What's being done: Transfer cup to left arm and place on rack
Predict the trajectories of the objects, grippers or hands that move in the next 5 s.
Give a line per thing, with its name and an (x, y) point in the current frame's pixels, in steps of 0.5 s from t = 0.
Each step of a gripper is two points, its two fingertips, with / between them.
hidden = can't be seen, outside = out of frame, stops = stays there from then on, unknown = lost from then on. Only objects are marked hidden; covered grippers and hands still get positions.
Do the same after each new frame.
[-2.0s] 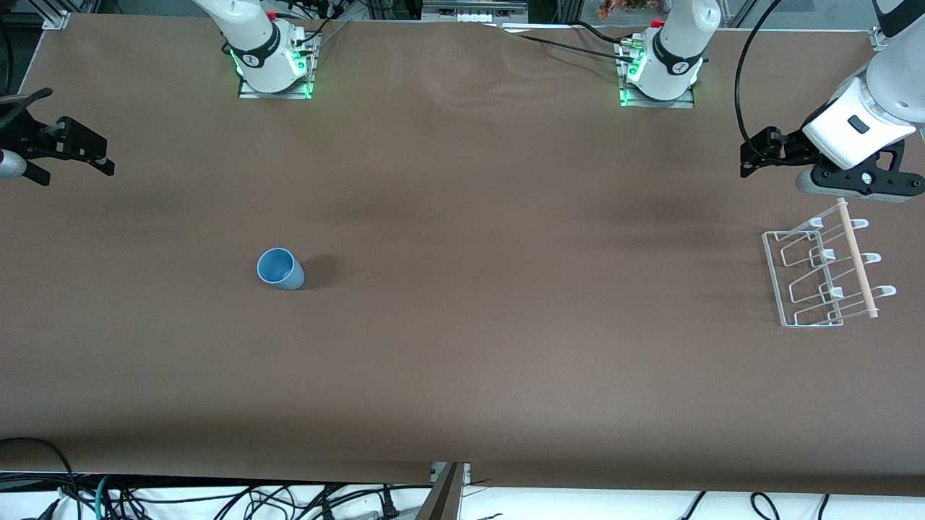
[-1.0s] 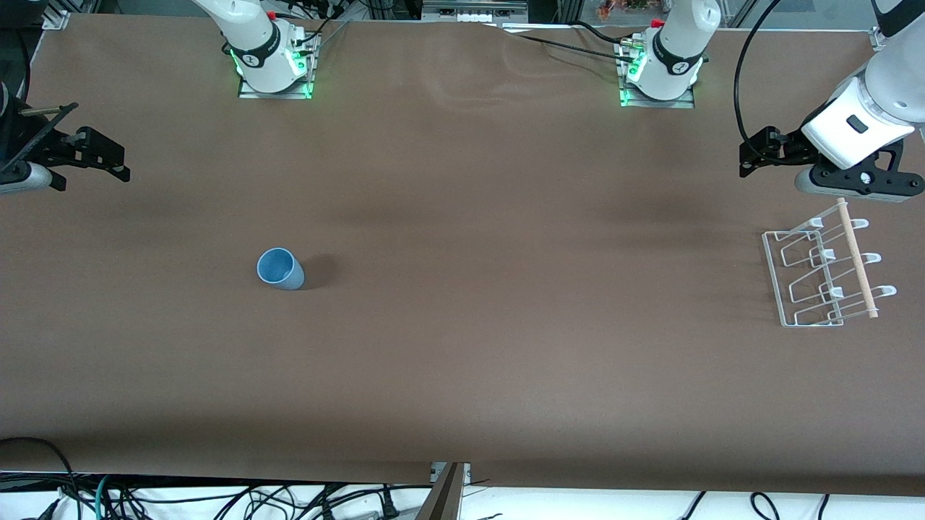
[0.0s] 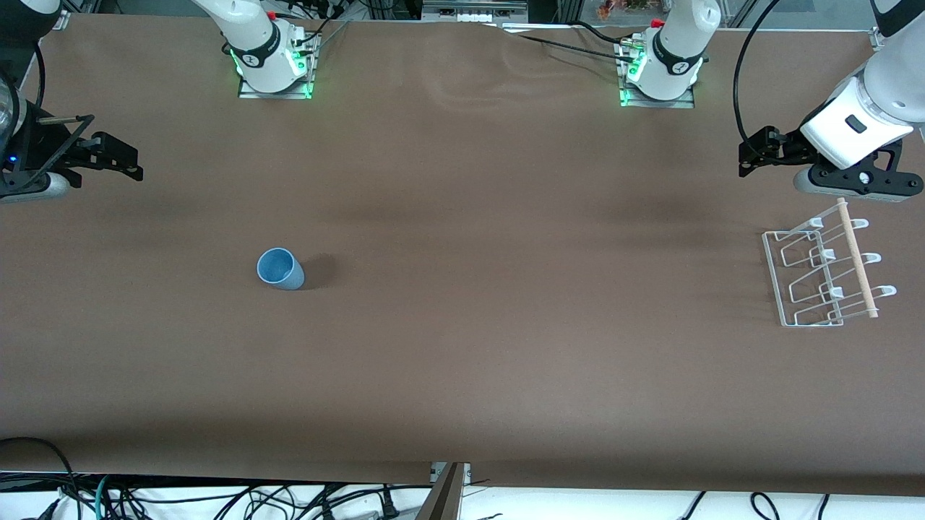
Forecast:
blue plastic cup: (280, 269) (280, 269) (280, 269) (280, 269) (280, 269) (280, 269) (280, 269) (285, 279) (333, 287) (449, 246) (539, 195)
robot's left gripper: (742, 171)/(799, 178) (742, 171)/(799, 178) (742, 171)/(799, 178) (742, 171)/(799, 178) (742, 171)/(799, 178) (741, 171)/(799, 178) (738, 171)/(795, 178) (736, 173)/(793, 181) (714, 180)/(767, 189) (681, 174)/(726, 189) (654, 152)/(681, 193)
robot's right gripper: (82, 182)/(138, 176) (94, 180)/(149, 175) (144, 219)/(195, 212) (200, 256)/(243, 250) (229, 272)/(269, 267) (235, 277)/(275, 272) (251, 275)/(272, 273) (267, 282)/(268, 282) (311, 281)/(313, 282) (432, 247)/(434, 248) (527, 186)/(529, 188)

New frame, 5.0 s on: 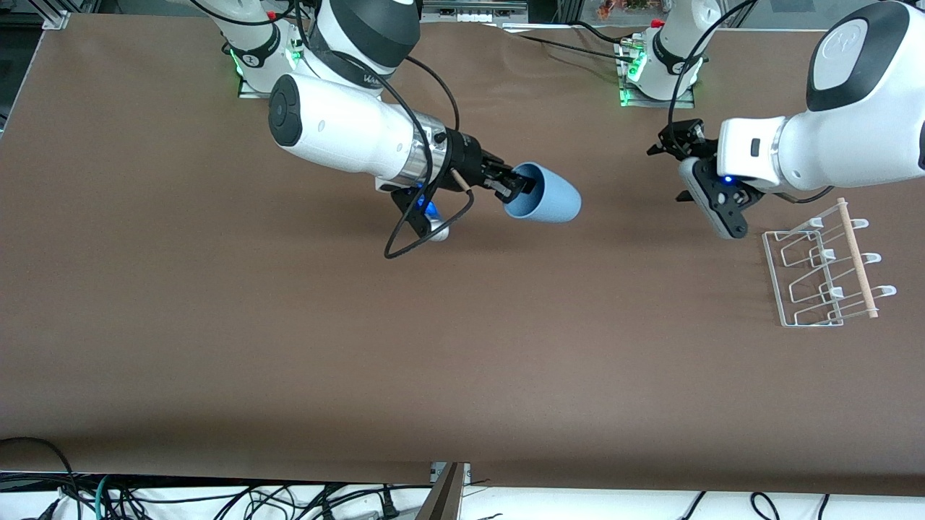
blue plastic cup: (542, 194) (551, 186) (558, 182) (561, 179) (563, 178) (564, 178) (582, 178) (655, 207) (736, 232) (810, 241) (851, 252)
robot's left gripper: (653, 152)/(679, 194) (635, 152)/(644, 207) (599, 170)/(606, 227) (566, 154)/(569, 210) (563, 164)/(566, 208) (563, 163)/(566, 208) (579, 160)/(580, 203) (682, 192)/(686, 231) (739, 217)/(744, 255) (801, 225)/(809, 263) (846, 236)/(853, 274)
robot's right gripper: (529, 186)/(530, 187) (538, 177)/(539, 179) (545, 174)/(547, 175) (549, 172)/(551, 173) (551, 169)/(553, 171) (545, 169)/(554, 178) (480, 164)/(506, 196) (266, 171)/(291, 201) (133, 181)/(167, 204) (116, 167)/(167, 182) (91, 159)/(147, 162)

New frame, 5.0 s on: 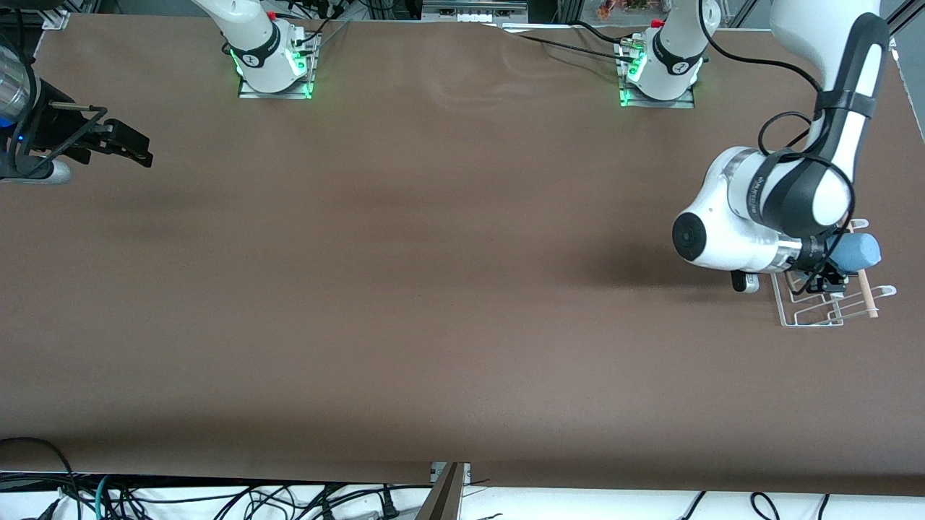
blue plastic cup: (853, 253) (884, 270) (871, 255) (853, 256) (834, 261) (814, 267) (811, 267) stops
robot's left gripper: (846, 236)/(853, 274) (885, 257)/(889, 293) (863, 240)/(866, 273) (877, 240)/(880, 273) (866, 236)/(868, 269) (860, 232)/(861, 272) (843, 235)/(850, 276) (786, 200)/(815, 239) (723, 200)/(768, 224) (736, 228)/(789, 236) (748, 218)/(807, 219)
robot's right gripper: (91, 159)/(148, 162) (90, 160)/(148, 159) (91, 165)/(149, 163) (87, 177)/(146, 174) (89, 183)/(147, 181) stops

